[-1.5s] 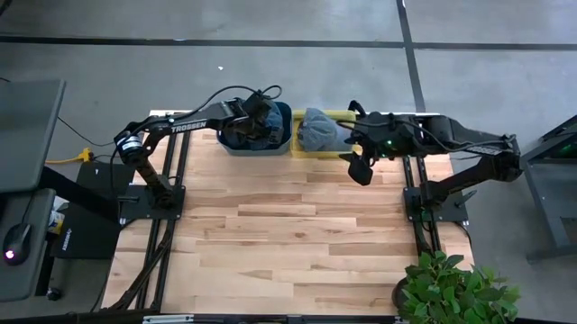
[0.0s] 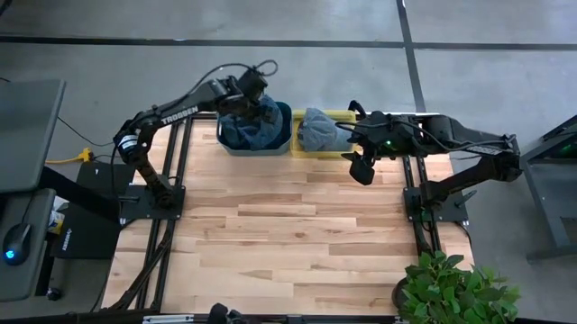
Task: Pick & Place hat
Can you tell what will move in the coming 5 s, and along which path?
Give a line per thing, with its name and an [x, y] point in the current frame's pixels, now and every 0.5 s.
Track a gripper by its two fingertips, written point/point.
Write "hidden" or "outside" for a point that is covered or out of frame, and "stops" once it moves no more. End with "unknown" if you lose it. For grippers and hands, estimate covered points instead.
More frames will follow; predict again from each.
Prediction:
robot's left gripper: [258, 116]/[271, 119] [278, 106]/[282, 108] [286, 111]/[287, 111] [297, 124]/[297, 124] [261, 133]/[261, 133] [239, 149]/[239, 149] [239, 158]/[239, 158] [239, 170]/[239, 170] [237, 185]/[237, 185] [235, 190]/[235, 190] [236, 190]/[236, 190]
robot's right gripper: [342, 156]/[347, 143] [343, 161]/[349, 148] [351, 163]/[355, 152] [360, 170]/[363, 161] [370, 174]/[370, 165] [373, 173]/[372, 165] [372, 169]/[371, 162] [372, 170]/[370, 163] [373, 163]/[371, 157] [367, 175]/[367, 166] [366, 176]/[366, 167]

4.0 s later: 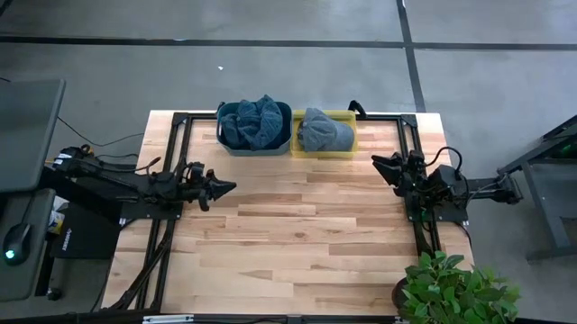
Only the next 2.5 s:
robot's right gripper: [373, 163]/[371, 157] [367, 175]/[367, 166] stops

